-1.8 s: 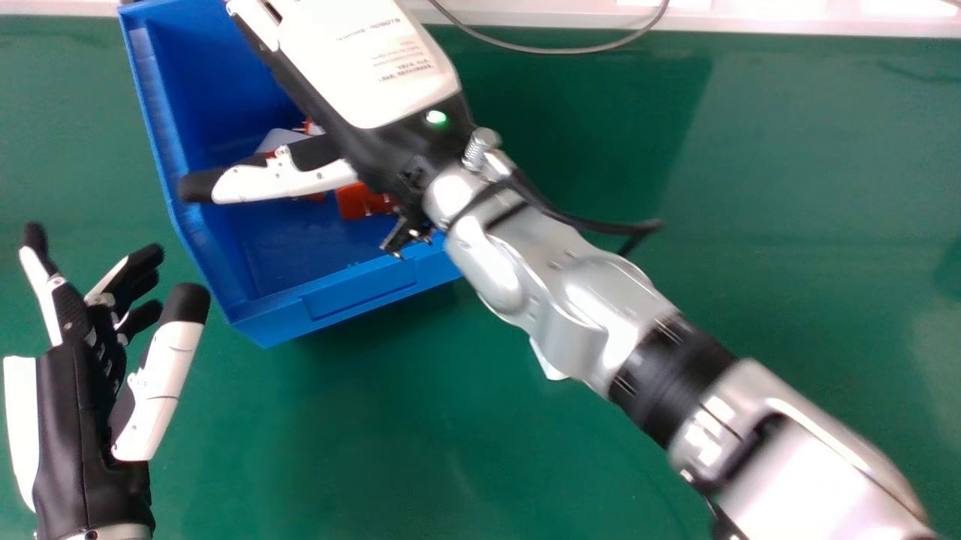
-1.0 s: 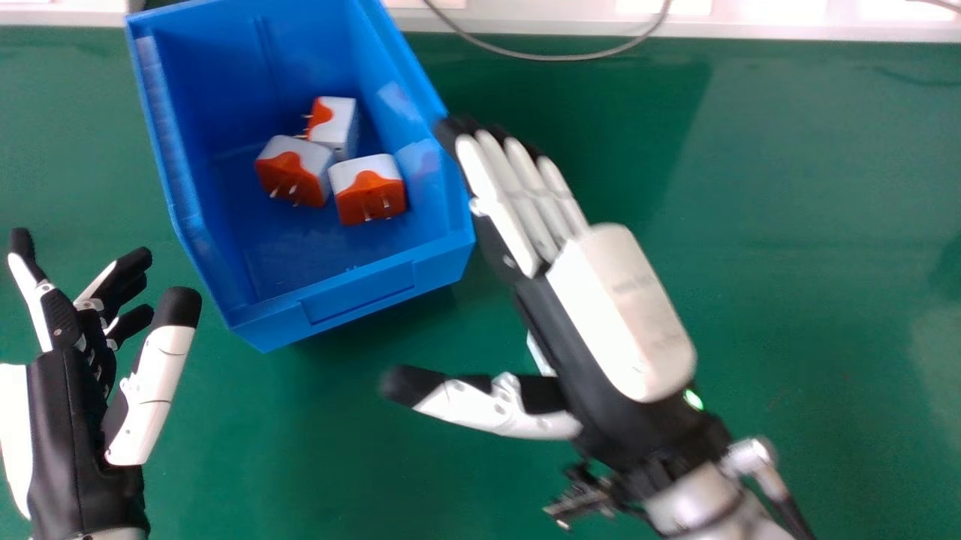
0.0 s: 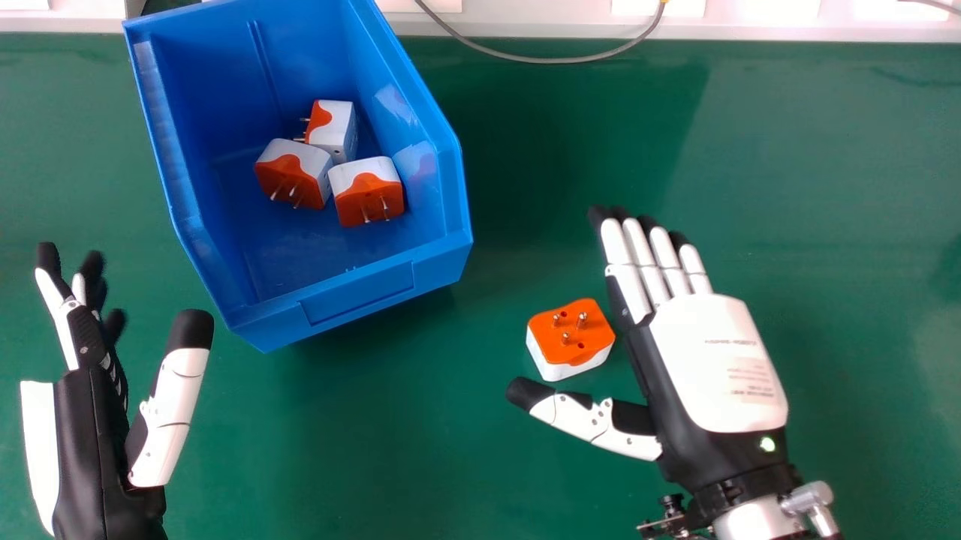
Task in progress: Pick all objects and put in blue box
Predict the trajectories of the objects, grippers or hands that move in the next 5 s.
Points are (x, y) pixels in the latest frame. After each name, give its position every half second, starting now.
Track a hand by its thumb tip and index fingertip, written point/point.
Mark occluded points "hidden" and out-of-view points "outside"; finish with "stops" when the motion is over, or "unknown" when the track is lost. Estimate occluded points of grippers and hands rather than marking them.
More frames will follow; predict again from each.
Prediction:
orange and white plug adapter: (571, 339) (571, 339) (571, 339) (571, 339) (571, 339) (573, 331) (565, 326) (555, 324) (510, 357) (378, 235) (299, 168)
left robot hand: (195, 316)/(47, 247) (185, 318)/(42, 253) (182, 314)/(36, 247) (183, 308)/(32, 240) (181, 306)/(29, 235) (178, 306)/(25, 234) (179, 306)/(23, 233) (181, 306)/(23, 232) (192, 303)/(32, 225) (200, 294)/(39, 218) (204, 291)/(44, 216)
right robot hand: (512, 390)/(596, 213) (505, 399)/(583, 246) (497, 391)/(566, 246) (502, 382)/(561, 255) (513, 365)/(565, 240) (531, 372)/(550, 279) (524, 379)/(537, 284) (511, 385)/(524, 277) (473, 434)/(464, 303) (341, 324)/(320, 181) (263, 251)/(243, 118)

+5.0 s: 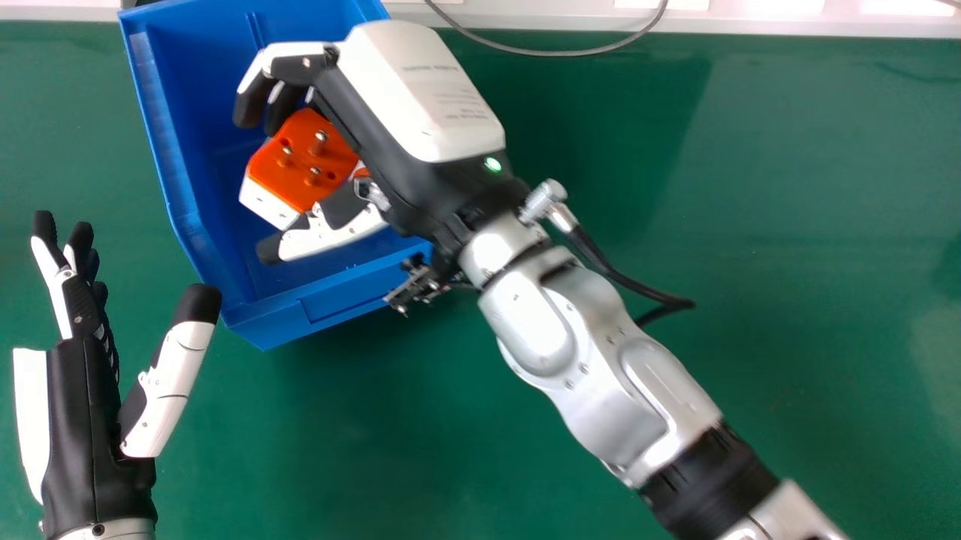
orange and white plug adapter: (299, 168) (327, 143) (304, 141) (302, 224) (303, 245) stops
left robot hand: (204, 291)/(44, 216) (212, 289)/(56, 214) (215, 289)/(58, 216) (226, 287)/(69, 214) (228, 282)/(73, 211) (224, 287)/(69, 215) (219, 295)/(63, 222) (213, 305)/(54, 228) (186, 312)/(42, 246) (150, 312)/(45, 245) (184, 303)/(68, 232)
right robot hand: (263, 251)/(243, 118) (305, 207)/(296, 117) (286, 207)/(266, 112) (267, 223)/(235, 25) (206, 221)/(202, 1) (299, 326)/(316, 105) (432, 459)/(467, 235) (581, 334)/(652, 171) (692, 207)/(700, 131) (685, 210)/(679, 127) (710, 197)/(707, 127)

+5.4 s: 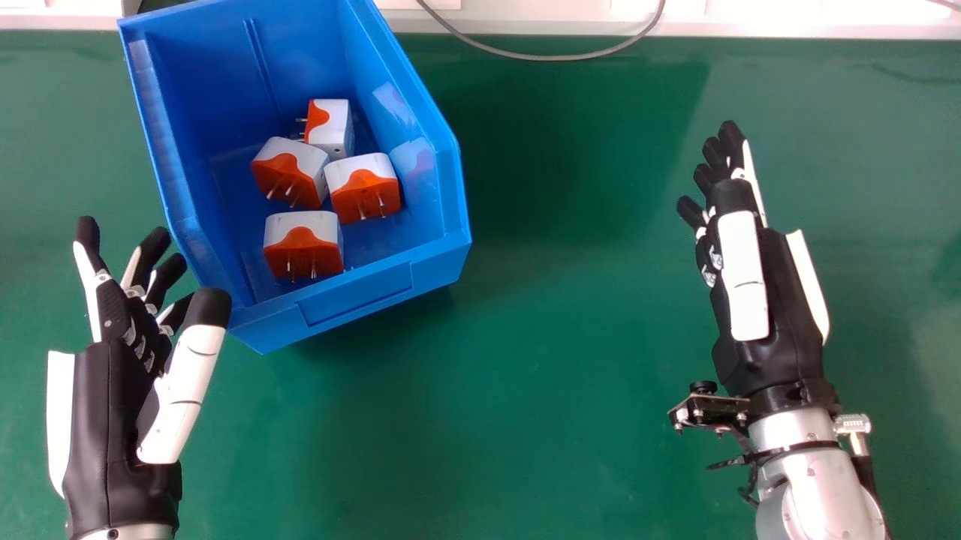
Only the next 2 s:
left robot hand: (212, 295)/(87, 222) (204, 332)/(45, 255) (228, 355)/(56, 272) (242, 368)/(71, 275) (233, 374)/(57, 280)
right robot hand: (730, 187)/(730, 126) (696, 189)/(687, 127) (689, 189)/(688, 125) (684, 197)/(692, 124) (695, 212)/(692, 123)

